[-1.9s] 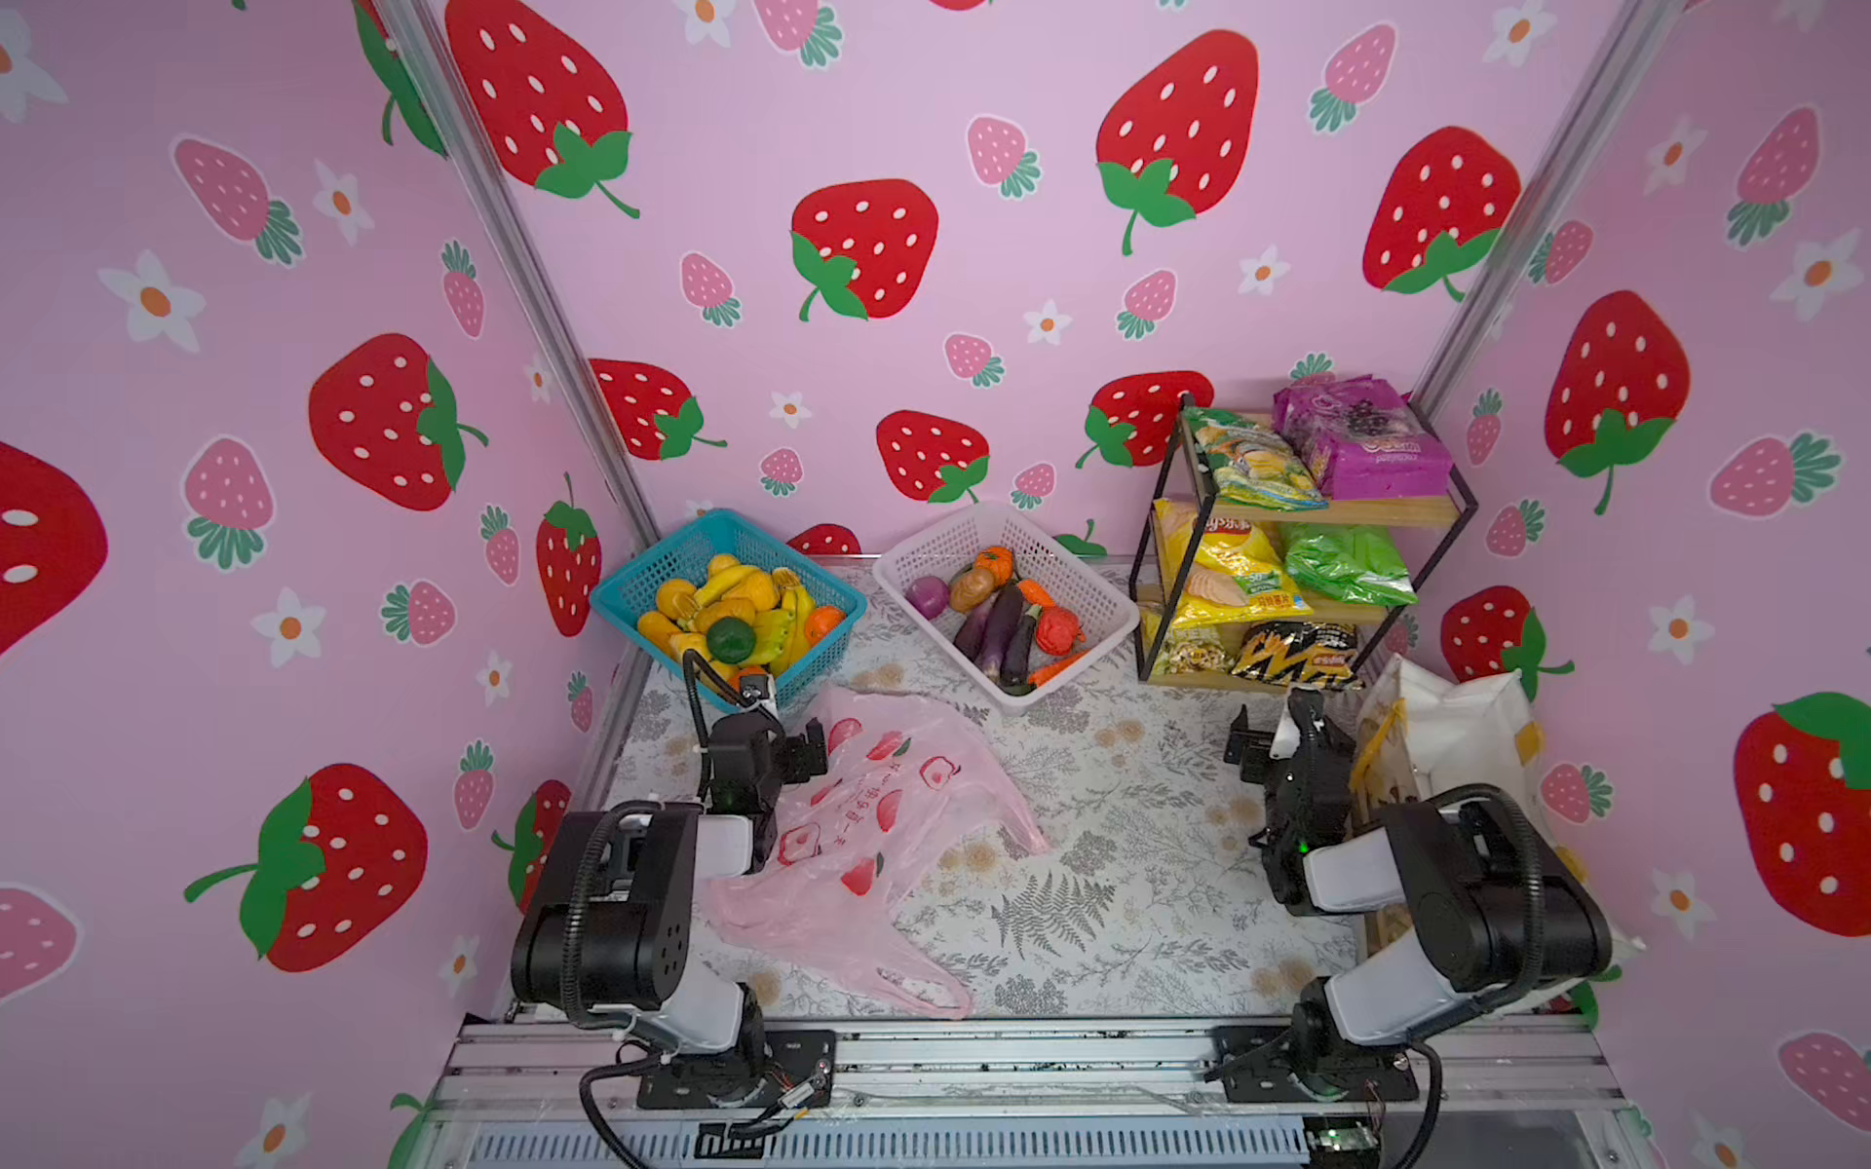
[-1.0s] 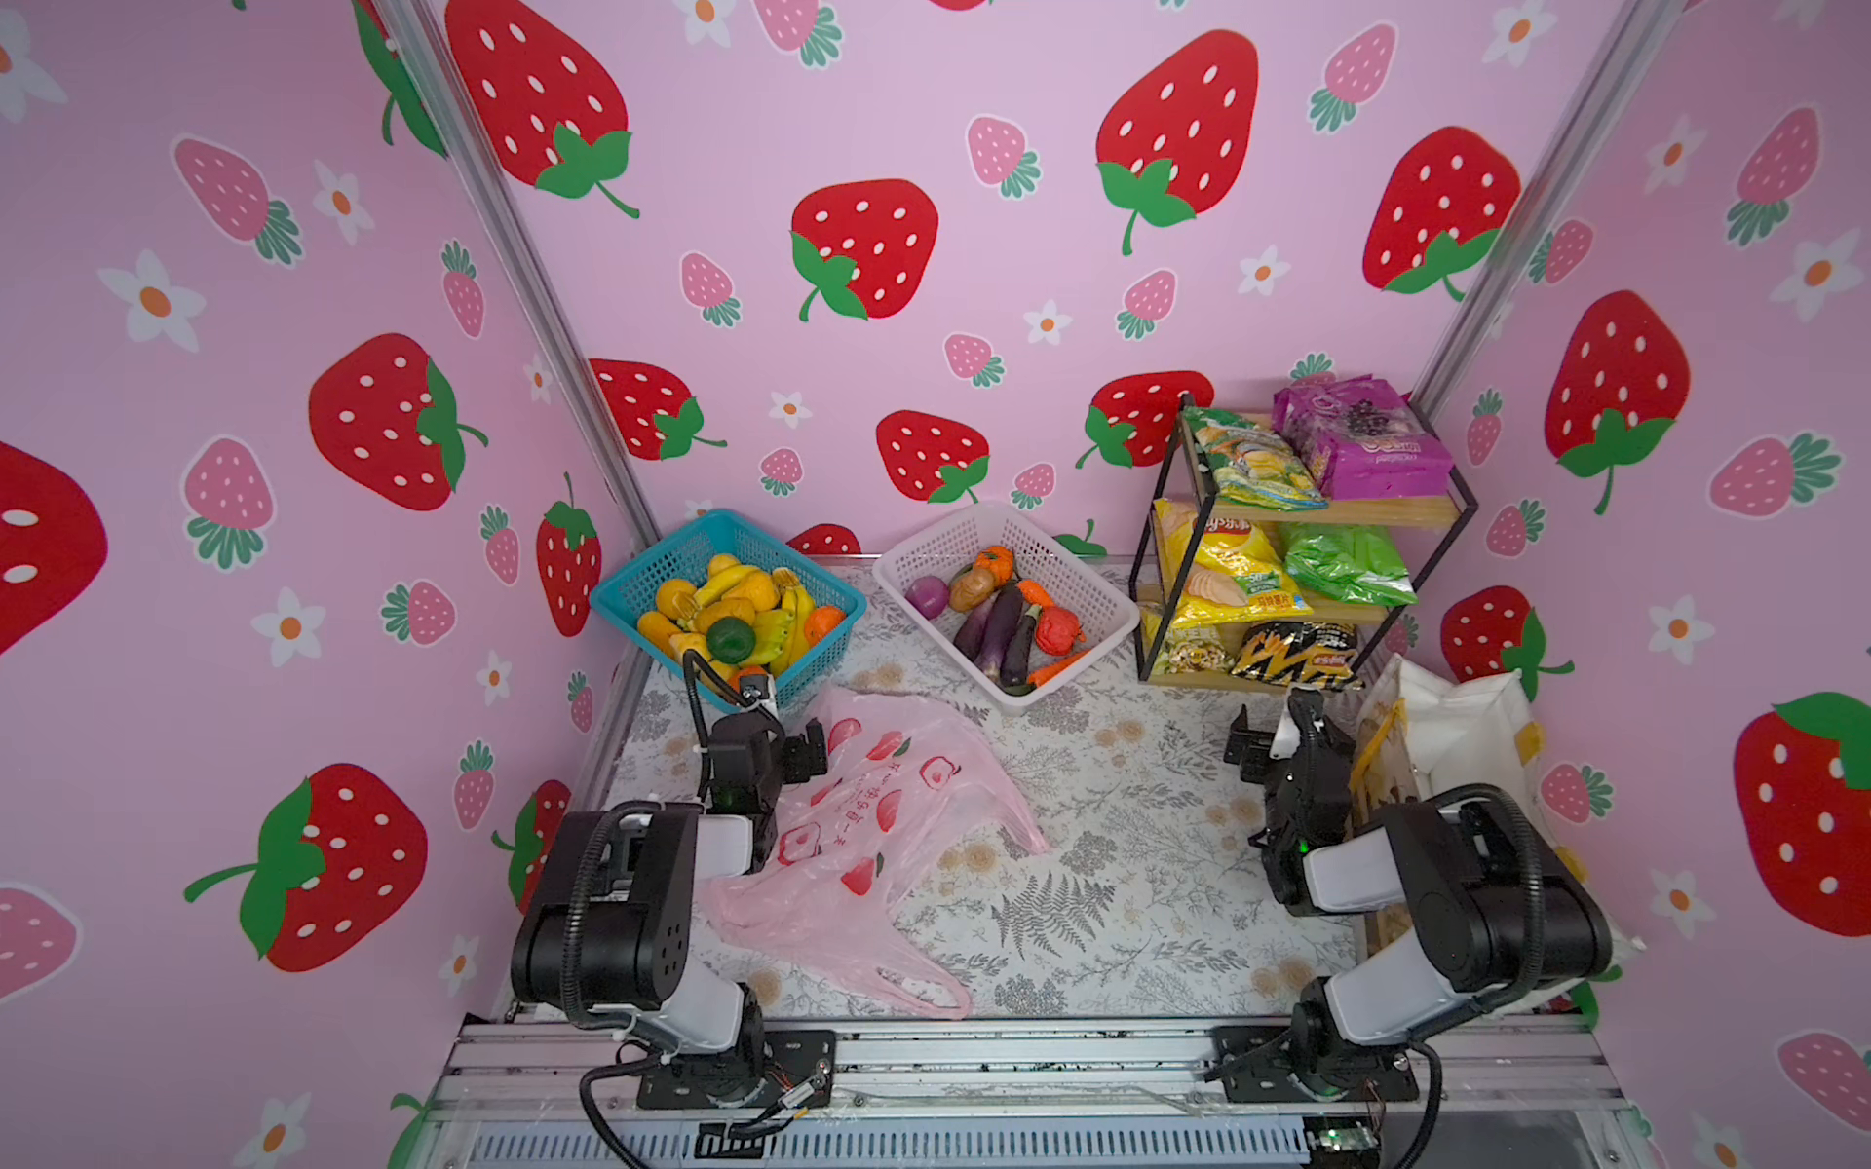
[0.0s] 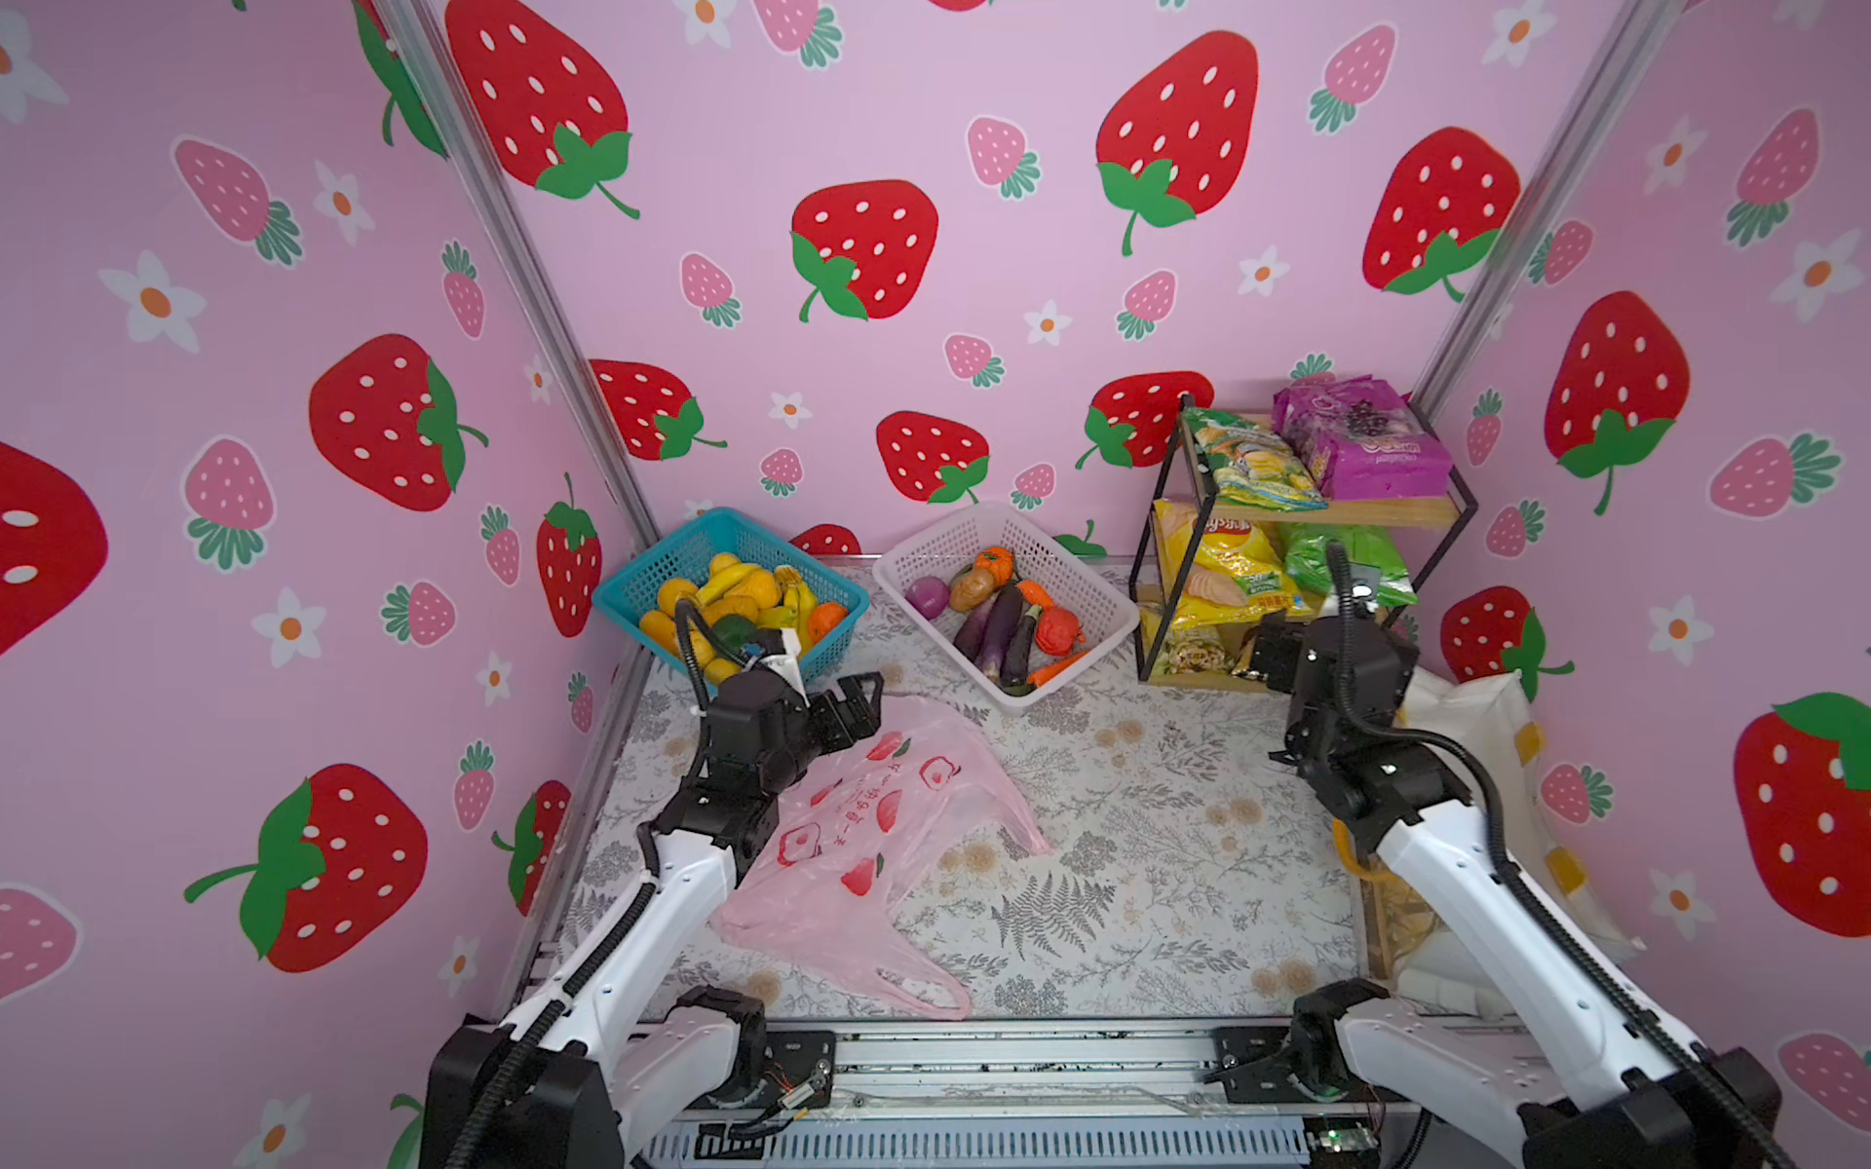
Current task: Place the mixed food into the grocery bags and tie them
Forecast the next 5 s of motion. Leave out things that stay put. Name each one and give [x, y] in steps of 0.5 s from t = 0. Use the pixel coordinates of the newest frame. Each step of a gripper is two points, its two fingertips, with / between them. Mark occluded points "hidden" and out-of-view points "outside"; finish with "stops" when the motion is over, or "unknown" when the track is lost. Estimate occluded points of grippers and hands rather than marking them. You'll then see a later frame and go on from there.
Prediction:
white tote bag with yellow handles: [1468, 827] [1464, 829] [1411, 822] [1276, 816] [1123, 805] [1051, 799] [1023, 798] stops
pink plastic bag: [857, 839] [857, 839] [857, 839] [857, 839] [842, 843] [812, 858] [787, 871] stops
robot's left gripper: [825, 696]/[879, 678] [909, 721]/[966, 720] [891, 728]/[949, 727] [861, 734]/[925, 726] [847, 739]/[909, 727] [862, 748]/[922, 734] [926, 718]/[973, 716] [969, 718]/[971, 718] stops
robot's right gripper: [1289, 610]/[1380, 636] [1361, 713]/[1428, 737] [1324, 730]/[1329, 731] [1143, 743]/[1148, 742] [1012, 702]/[1016, 702] [945, 670]/[978, 669] [1168, 626]/[1226, 635] [1267, 617]/[1301, 656] [1269, 589]/[1286, 614] [1276, 590]/[1278, 593] [1296, 601]/[1297, 601]

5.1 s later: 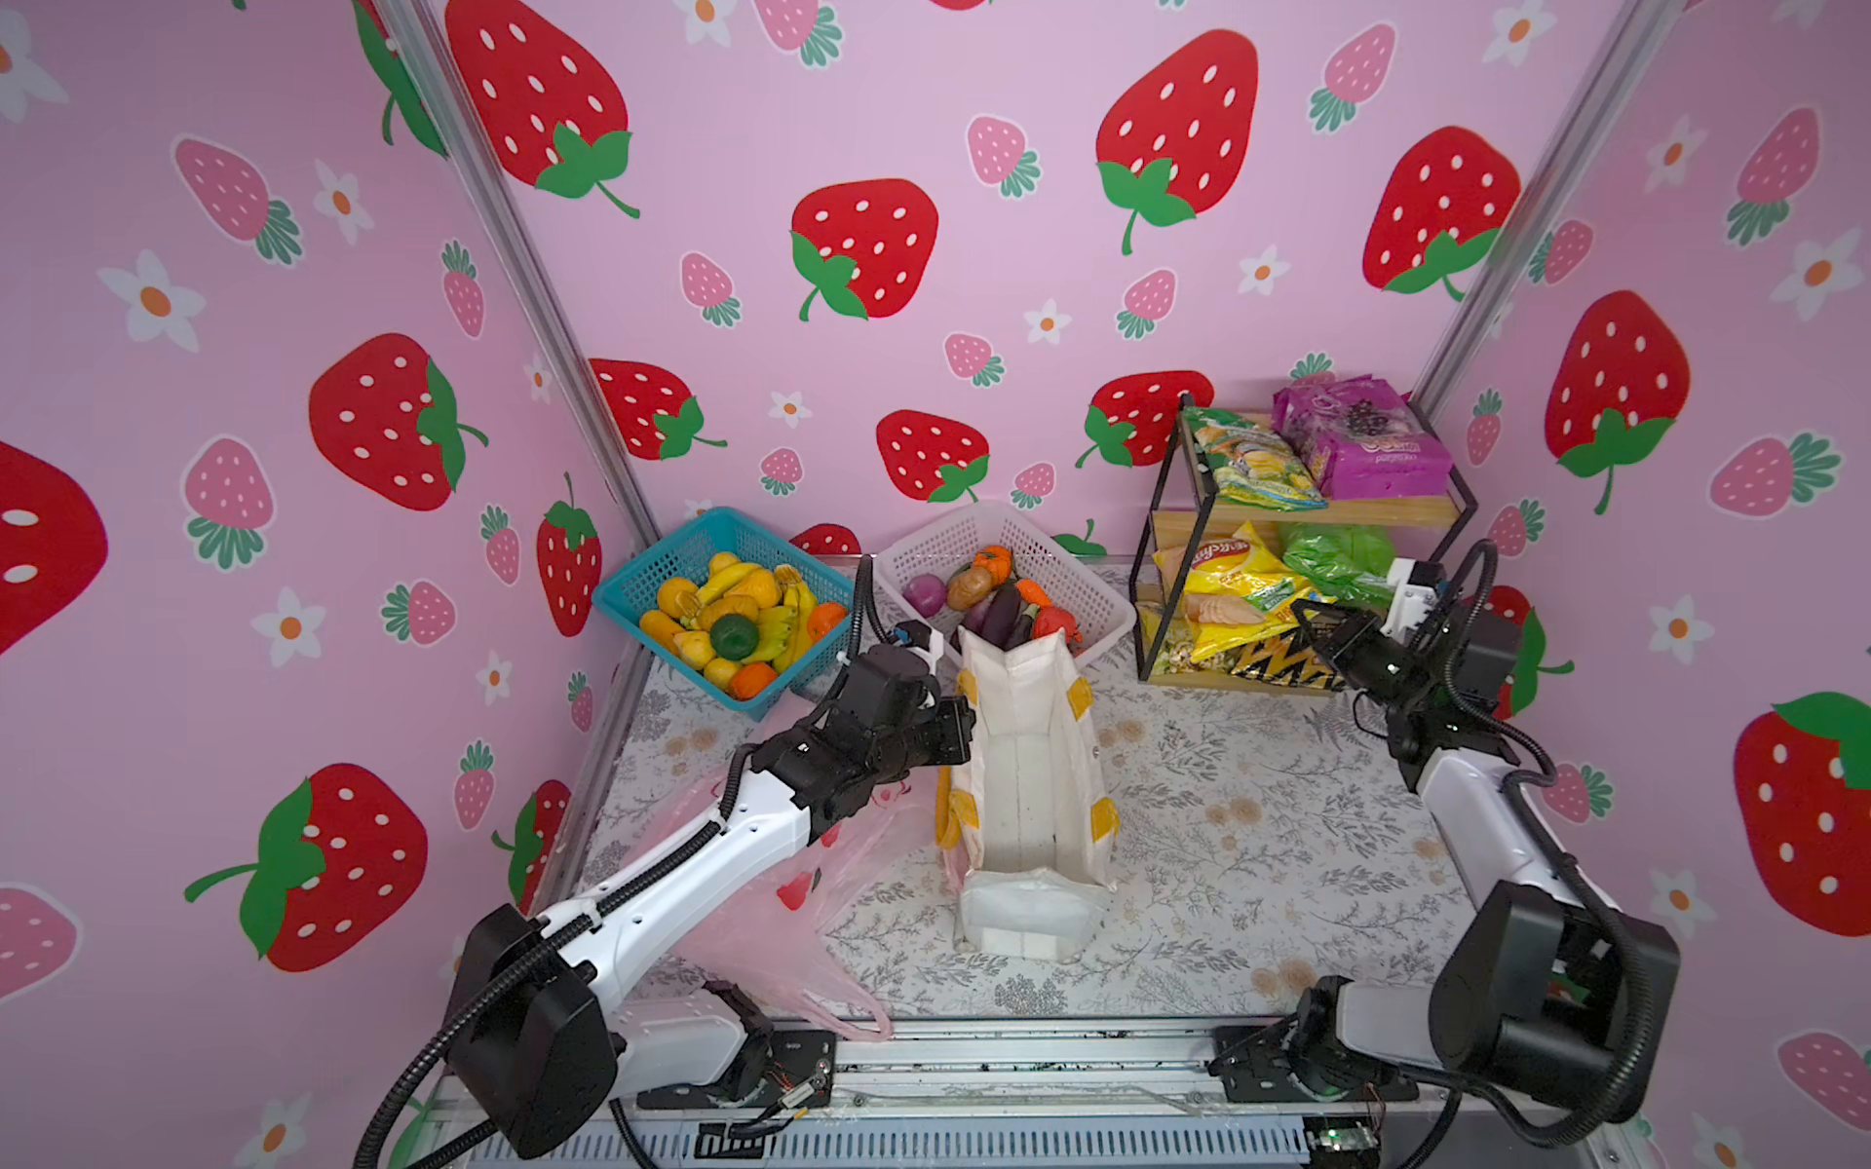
yellow chip bag: [1243, 590] [1251, 602] [1177, 651] [1103, 699] [1064, 739] [1032, 772] [1032, 751] stops
robot's right gripper: [1295, 604]/[1295, 604] [1308, 593]/[1308, 593] [1321, 601]/[1321, 601] [1173, 638]/[1173, 638] [1090, 693]/[1090, 693] [1054, 716]/[1054, 716] [1053, 688]/[1075, 681] [1244, 620]/[1284, 635] [1294, 584]/[1310, 629] [1295, 548]/[1302, 595] [1293, 555]/[1293, 597]

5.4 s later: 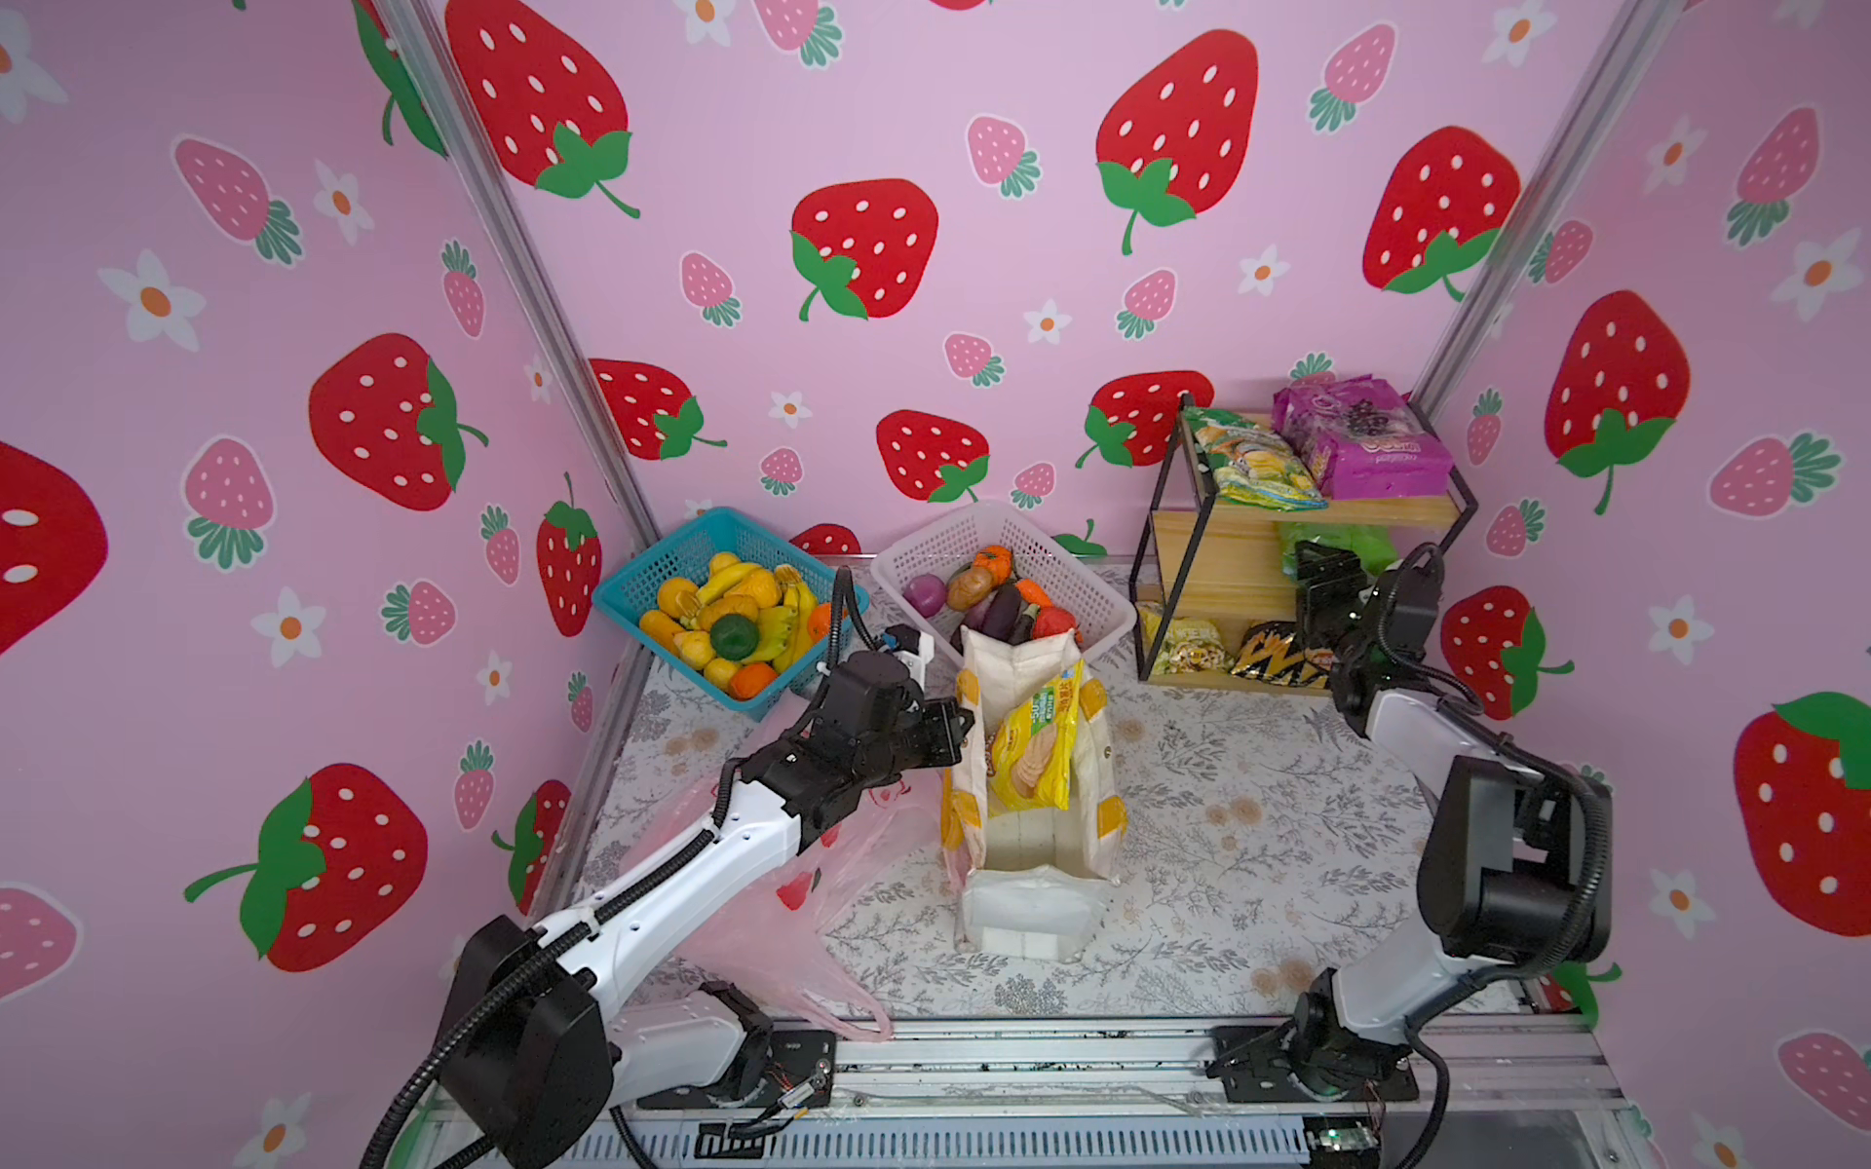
green chip bag: [1339, 555] [1335, 557] [1321, 581] [1248, 615] [1122, 688] [1060, 761] [1047, 803] [1041, 817] [1053, 834] stops
robot's right gripper: [1301, 543]/[1296, 587] [1303, 559]/[1300, 574] [1297, 589]/[1297, 589] [1282, 653]/[1282, 653] [1138, 721]/[1138, 721] [1100, 787]/[1100, 787] [1071, 837]/[1071, 837] [1043, 794]/[1068, 764] [1032, 803]/[1039, 797] [1017, 835]/[1037, 819] [1117, 725]/[1156, 714]

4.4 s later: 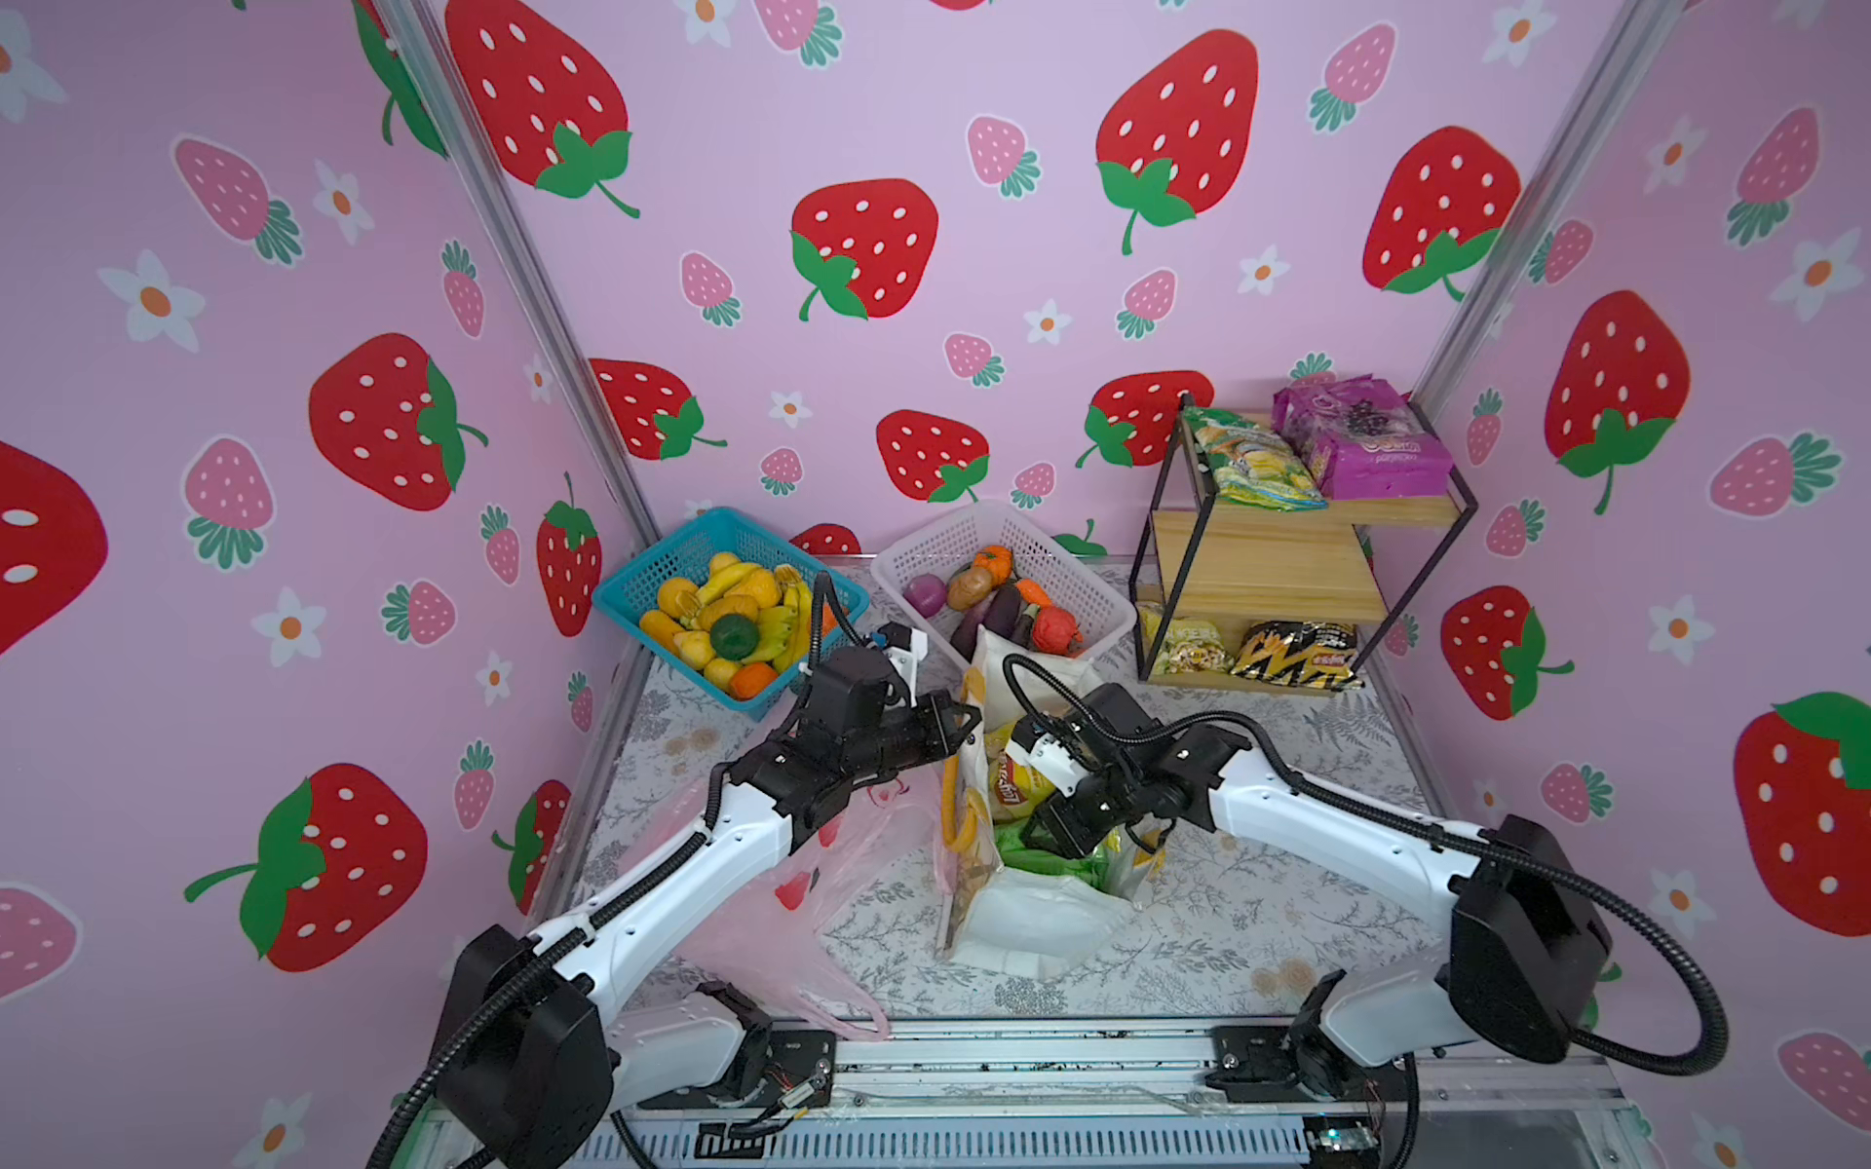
white tote bag with yellow handles: [1044, 812] [1054, 807] [1065, 802] [1121, 784] [1158, 777] [1186, 775] [1214, 772] [1234, 774] stops
pink plastic bag: [784, 871] [784, 871] [784, 871] [787, 867] [789, 865] [789, 865] [791, 864] [803, 855] [832, 840] [861, 825] [895, 803]
yellow chip bag: [1038, 777] [1052, 768] [1067, 759] [1123, 736] [1155, 726] [1180, 725] [1210, 726] [1234, 731] stops
green chip bag: [1052, 842] [1062, 836] [1071, 831] [1124, 805] [1159, 795] [1186, 792] [1218, 789] [1248, 789] stops
robot's left gripper: [977, 714]/[978, 714] [978, 715]/[979, 715] [984, 718]/[985, 718] [1047, 707]/[1047, 706] [1050, 717]/[1074, 710] [929, 695]/[972, 687] [860, 746]/[913, 736] [843, 834]/[899, 827] [840, 835]/[877, 836] [886, 808]/[887, 808] [896, 712]/[896, 712]
robot's right gripper: [1022, 841]/[1038, 828] [1109, 720]/[1150, 706] [1138, 756]/[1139, 756] [1220, 712]/[1221, 712] [1256, 705]/[1257, 705] [1269, 704]/[1270, 704] [1300, 692]/[1306, 693] [1257, 630]/[1315, 637] [1154, 617]/[1205, 608] [1101, 639]/[1140, 626] [1067, 674]/[1109, 655]

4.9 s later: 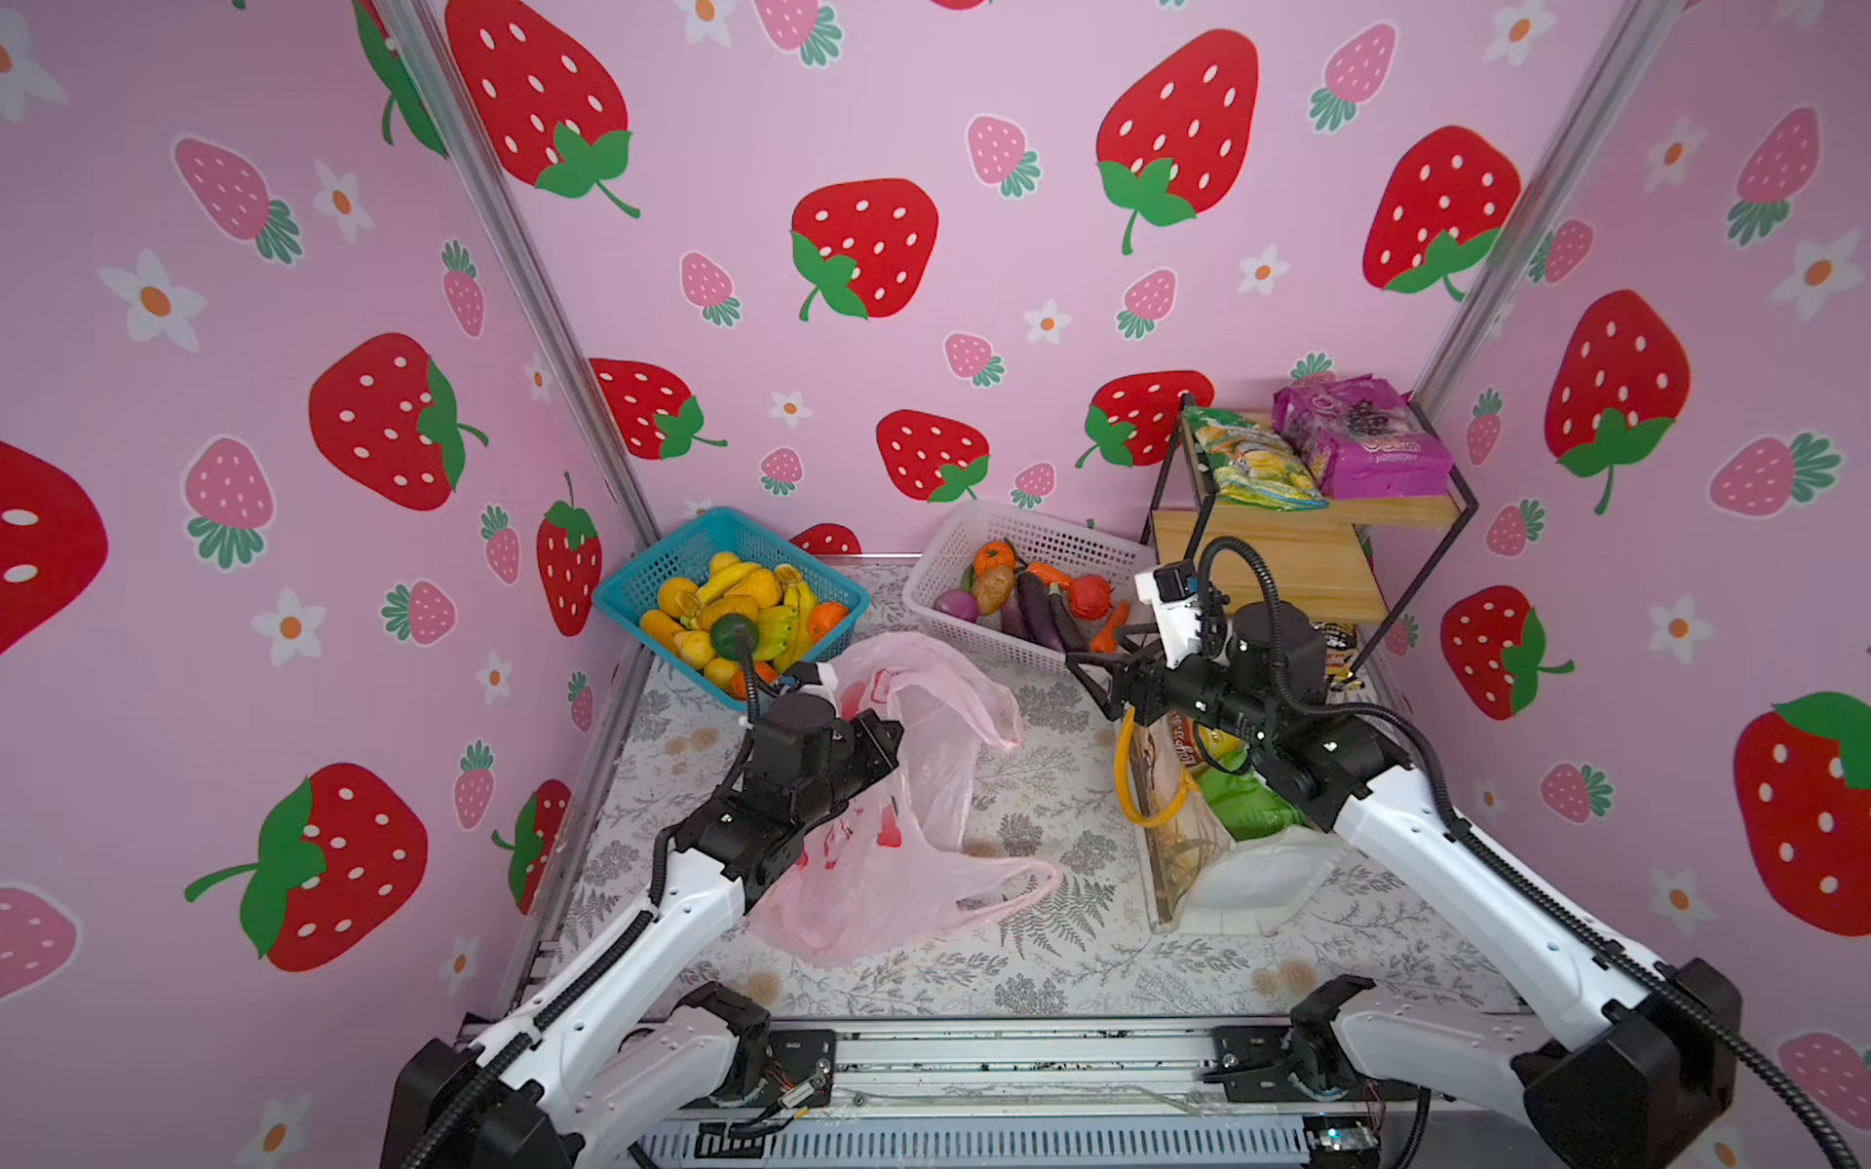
pink plastic bag: [889, 810] [911, 785] [933, 760] [968, 729] [1000, 714] [1007, 740] [1009, 749] [1011, 756] [1015, 758] [1024, 738] [1028, 731]
robot's left gripper: [900, 728]/[900, 728] [902, 699]/[902, 699] [906, 692]/[906, 692] [889, 686]/[889, 686] [896, 726]/[910, 719] [874, 729]/[938, 755] [911, 754]/[961, 811] [955, 721]/[1005, 777] [941, 704]/[997, 751] [879, 667]/[879, 667] [865, 681]/[881, 677]
robot's right gripper: [1068, 657]/[1110, 637] [1013, 728]/[1047, 702] [952, 757]/[975, 738] [1050, 690]/[1050, 690] [1058, 696]/[1058, 696] [1045, 704]/[1045, 704] [1041, 708]/[1041, 708] [1035, 710]/[1035, 710] [1030, 713]/[1030, 713] [1067, 713]/[1067, 713] [1083, 686]/[1083, 686]

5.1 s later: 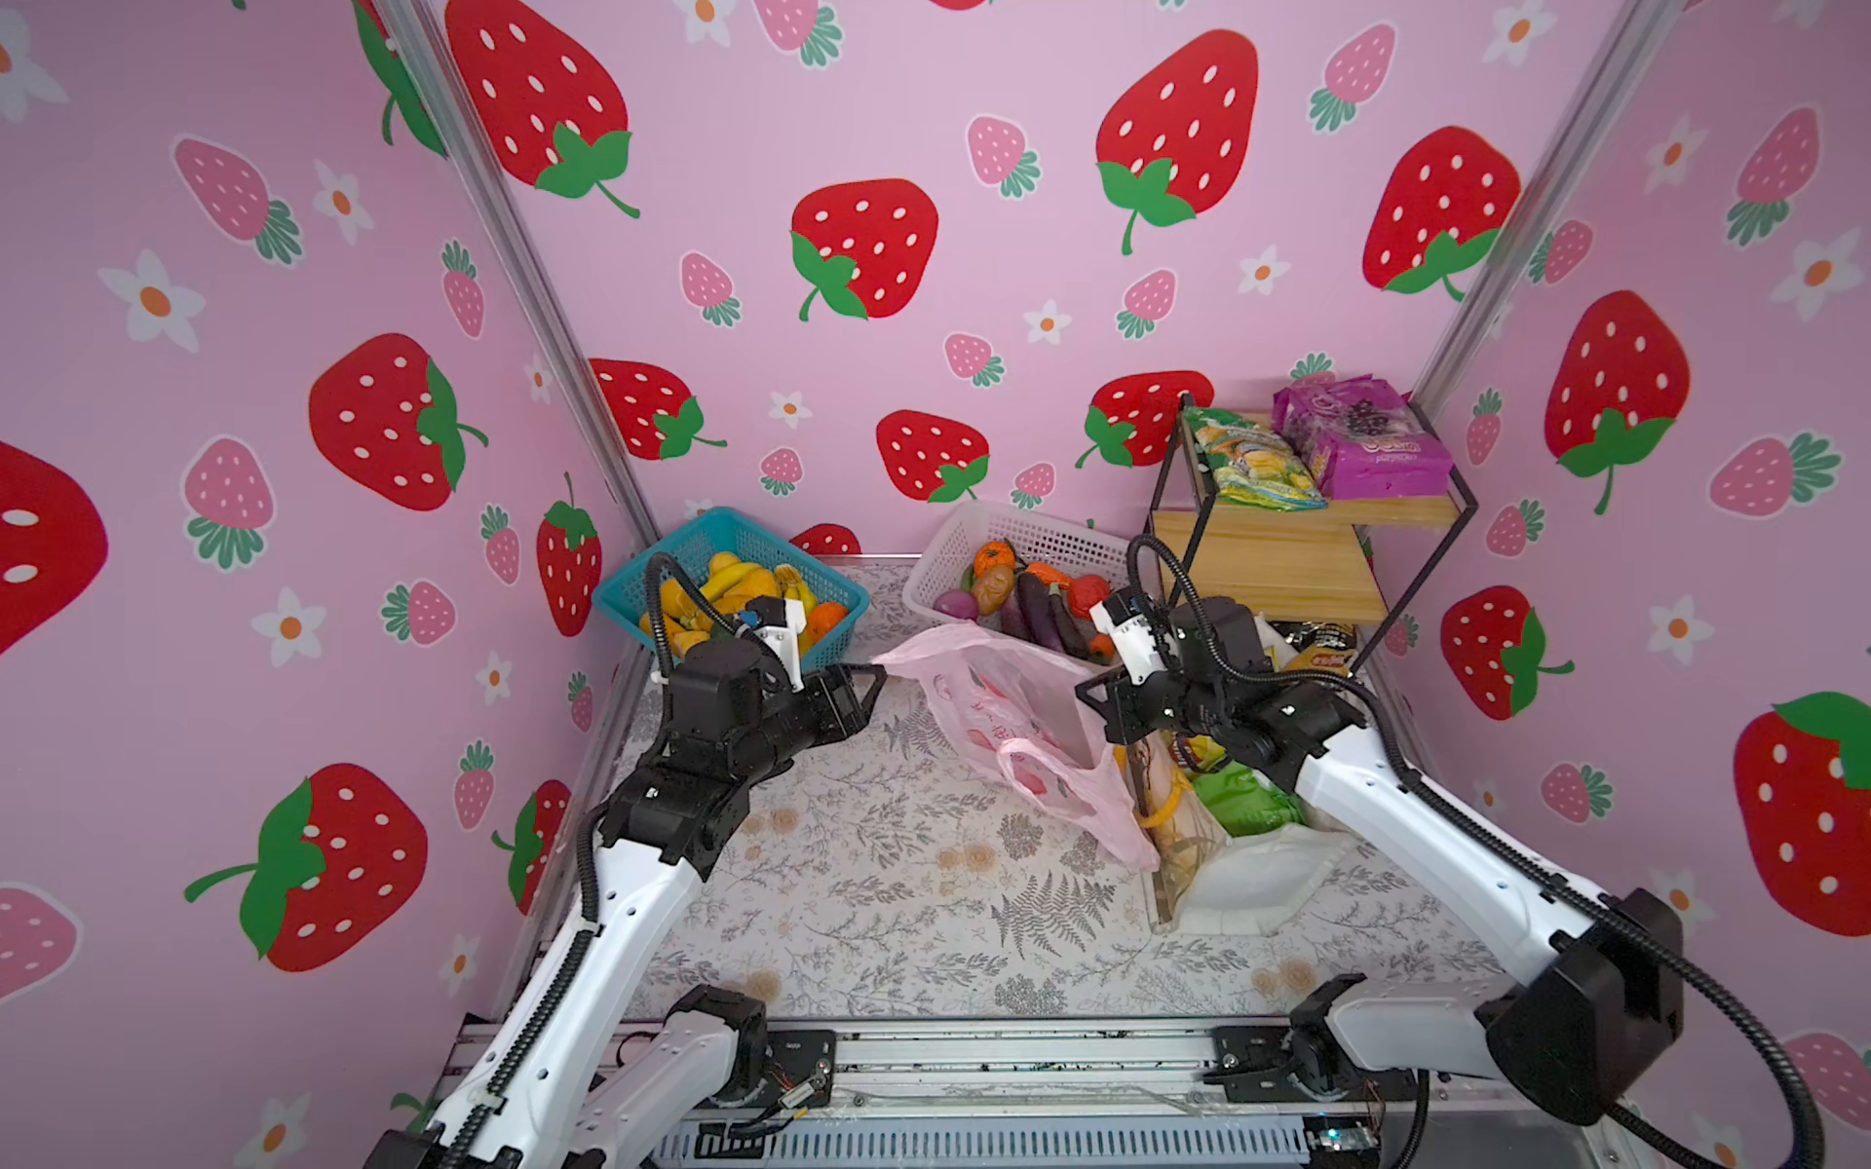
pink plastic bag: [1029, 731] [1023, 727] [1017, 723] [1011, 719] [1019, 730] [1024, 746] [1025, 762] [1023, 766] [1027, 759] [1029, 755] [1033, 773]
robot's left gripper: [853, 681]/[884, 673] [821, 753]/[867, 741] [880, 799]/[912, 768] [948, 755]/[965, 740] [904, 793]/[905, 793] [917, 770]/[966, 782] [968, 777]/[1018, 825] [977, 765]/[1037, 810] [978, 760]/[1021, 781] [920, 715]/[920, 715] [910, 673]/[910, 673]
robot's right gripper: [1075, 693]/[1075, 693] [1052, 689]/[1052, 689] [1048, 678]/[1048, 678] [1048, 678]/[1048, 678] [1143, 628]/[1143, 628] [1072, 677]/[1072, 677] [1061, 687]/[1061, 687] [1058, 689]/[1058, 689] [1061, 688]/[1061, 688] [1087, 705]/[1087, 705] [1067, 736]/[1067, 736]

